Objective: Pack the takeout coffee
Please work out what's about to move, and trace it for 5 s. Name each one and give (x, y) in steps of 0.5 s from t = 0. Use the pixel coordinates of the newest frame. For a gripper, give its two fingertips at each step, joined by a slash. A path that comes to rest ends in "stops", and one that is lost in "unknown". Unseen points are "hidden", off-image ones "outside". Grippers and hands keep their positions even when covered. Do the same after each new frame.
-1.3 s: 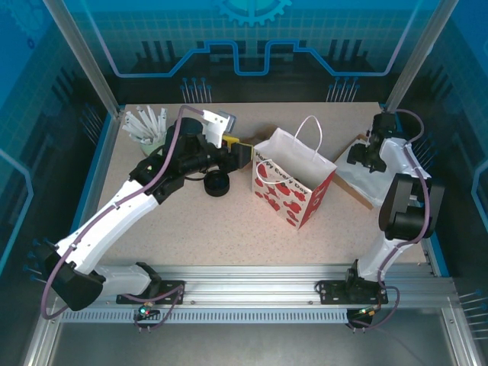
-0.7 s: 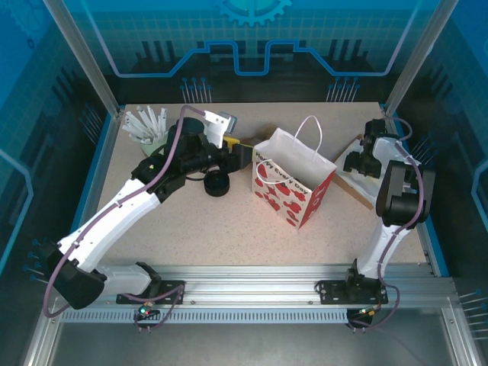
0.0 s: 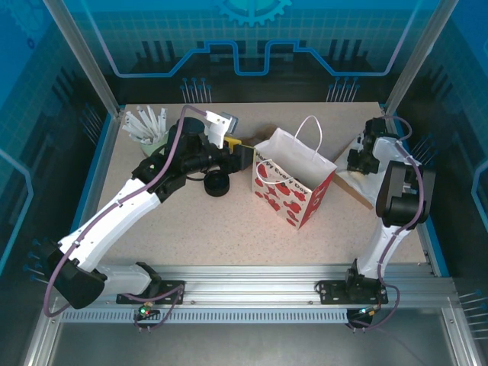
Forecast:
white paper napkin: (370, 170) (370, 157) (368, 114) (319, 107) (279, 135) (280, 145) (282, 150) (288, 157) (294, 164) stops
robot's left gripper: (241, 144)/(255, 151) (241, 144)/(255, 151) (240, 143)/(254, 149) (226, 141)/(241, 145) (221, 143)/(235, 147) (221, 145)/(236, 149) (222, 147)/(237, 150) (223, 148)/(238, 151) (187, 158)/(210, 157) (141, 164)/(168, 155) (149, 175)/(176, 170)
robot's right gripper: (351, 169)/(356, 170) (359, 161)/(359, 161) (376, 130)/(376, 130) (316, 119)/(316, 119) (289, 147)/(289, 147) (288, 155)/(288, 155) (289, 160)/(291, 160) (296, 158)/(307, 156) (344, 143)/(376, 143) (352, 165)/(381, 170) (338, 175)/(365, 178)

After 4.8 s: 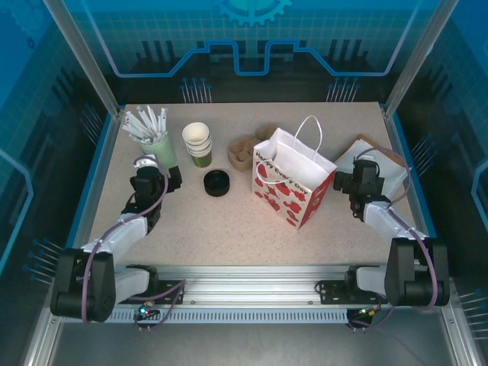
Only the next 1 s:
robot's left gripper: (145, 175)/(171, 168) (156, 172)/(182, 170) (159, 173)/(184, 172)
robot's right gripper: (343, 176)/(371, 180) (329, 172)/(356, 174) (319, 172)/(346, 171)

